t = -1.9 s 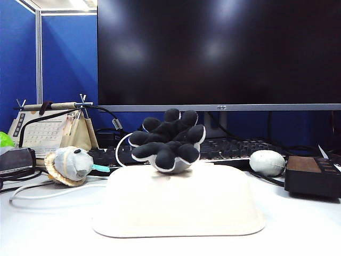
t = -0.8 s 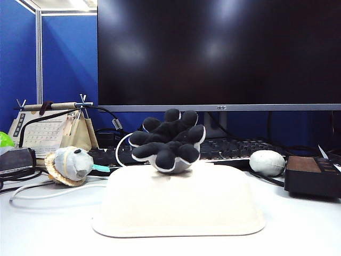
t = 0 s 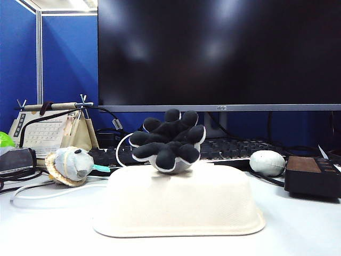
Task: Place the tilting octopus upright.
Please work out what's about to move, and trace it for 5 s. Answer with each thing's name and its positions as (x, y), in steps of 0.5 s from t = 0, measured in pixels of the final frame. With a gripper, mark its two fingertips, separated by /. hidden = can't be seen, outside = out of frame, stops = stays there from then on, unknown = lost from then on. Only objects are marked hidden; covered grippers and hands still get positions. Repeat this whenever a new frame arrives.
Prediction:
robot's left gripper: outside outside outside outside (110, 50)/(111, 48) (118, 74)/(119, 73) (121, 72)/(122, 71) (121, 72)/(122, 71) (121, 74)/(123, 72) (122, 73)/(124, 71) (125, 70)/(126, 69)
robot's right gripper: outside outside outside (305, 22)/(307, 25) (268, 74)/(274, 84) (233, 94)/(241, 108) (213, 120)/(222, 135) (203, 114)/(212, 130) (199, 116)/(209, 134) (193, 122)/(207, 146) (189, 117)/(201, 142)

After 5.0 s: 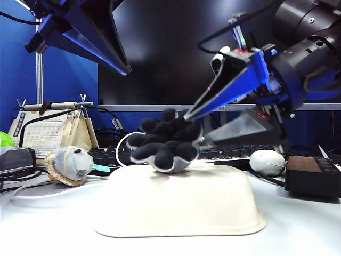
grey and black plush octopus: (165, 141) (167, 143) (163, 135) (178, 123) (199, 130) (190, 123) (191, 119) (203, 125) (197, 128) (193, 132) (189, 135)
cream paper tray: (178, 201) (172, 201) (170, 200) (170, 200) (173, 200) (174, 199) (174, 199) (174, 199) (174, 199) (174, 199) (170, 200)
robot's left gripper: (125, 70)/(126, 69) (125, 70)/(126, 69) (125, 70)/(127, 69) (126, 69)/(127, 68) (129, 66)/(130, 65) stops
robot's right gripper: (189, 117)/(201, 142) (185, 130)/(199, 154) (187, 133)/(189, 135) (191, 102)/(193, 104) (233, 133)/(235, 133) (201, 113)/(203, 112) (208, 107)/(210, 105) (213, 110)/(214, 107) (205, 103)/(206, 100) (201, 117)/(202, 115) (195, 126)/(196, 123)

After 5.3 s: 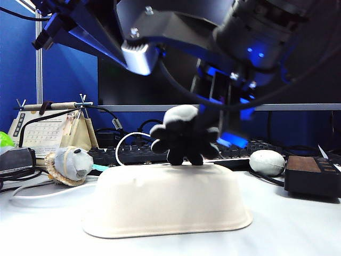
grey and black plush octopus: (184, 135) (193, 139) (193, 140) (192, 140) (194, 142) (197, 148) stops
cream paper tray: (167, 201) (176, 198) (177, 196) stops
robot's left gripper: (129, 65)/(131, 64) (139, 56)/(140, 55) (137, 58)/(138, 56) (137, 58)/(138, 56) (134, 61)/(136, 60) (136, 59)/(138, 57) outside outside stops
robot's right gripper: (196, 131)/(197, 128) (207, 143)/(208, 140) (206, 148)/(209, 135) (206, 150)/(210, 134) (213, 160)/(219, 136) (235, 123)/(243, 100) (285, 44)/(295, 33) outside outside stops

